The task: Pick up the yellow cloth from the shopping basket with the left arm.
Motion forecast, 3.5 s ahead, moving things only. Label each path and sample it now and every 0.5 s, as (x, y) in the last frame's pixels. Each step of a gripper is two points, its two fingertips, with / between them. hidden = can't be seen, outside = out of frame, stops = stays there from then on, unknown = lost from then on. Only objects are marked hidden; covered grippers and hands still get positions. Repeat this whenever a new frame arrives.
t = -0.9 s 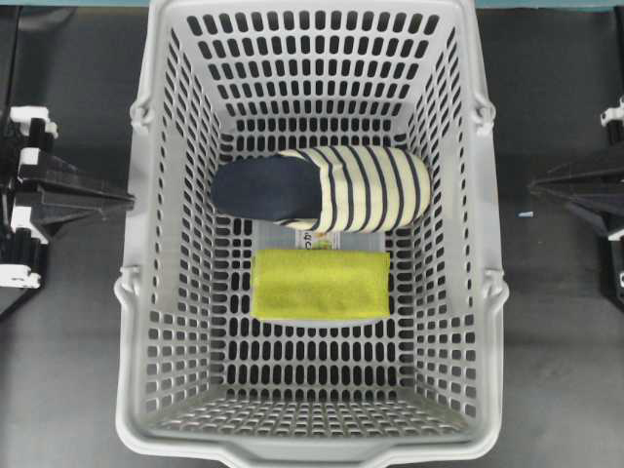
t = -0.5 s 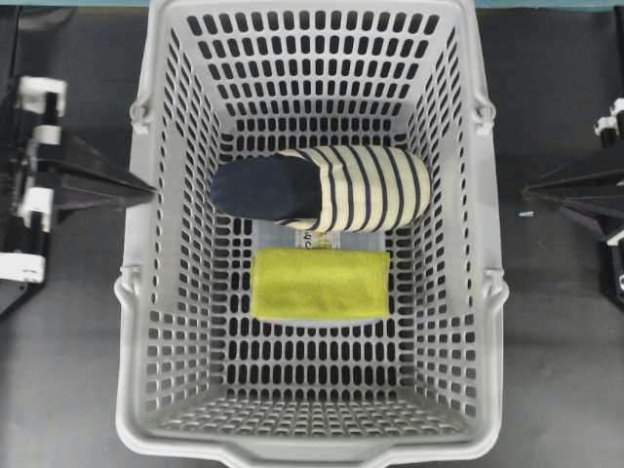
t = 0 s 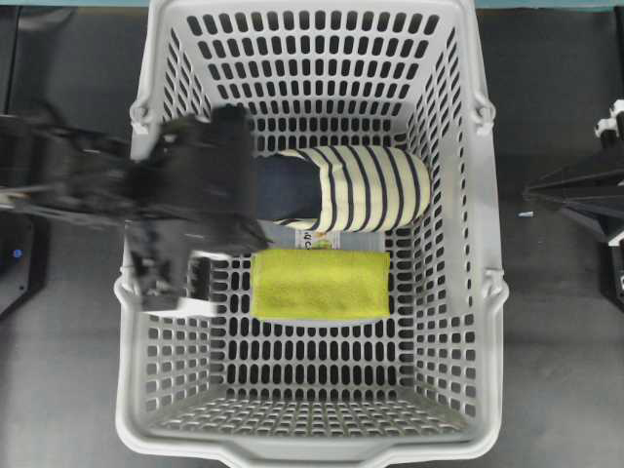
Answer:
yellow cloth: (320, 285) (320, 285) (320, 285) (320, 282) (327, 270) (330, 250) (328, 240) (328, 240)
left gripper: (267, 238)/(265, 246) (317, 246)/(308, 291) (316, 248)/(310, 308) (314, 263)/(310, 297) (313, 258)/(311, 270) (305, 230)/(302, 242) (298, 220)/(296, 232) (298, 220)/(296, 232)
right gripper: (524, 188)/(524, 194) (524, 188)/(524, 194) (524, 160)/(530, 207) (524, 148)/(532, 212) stops

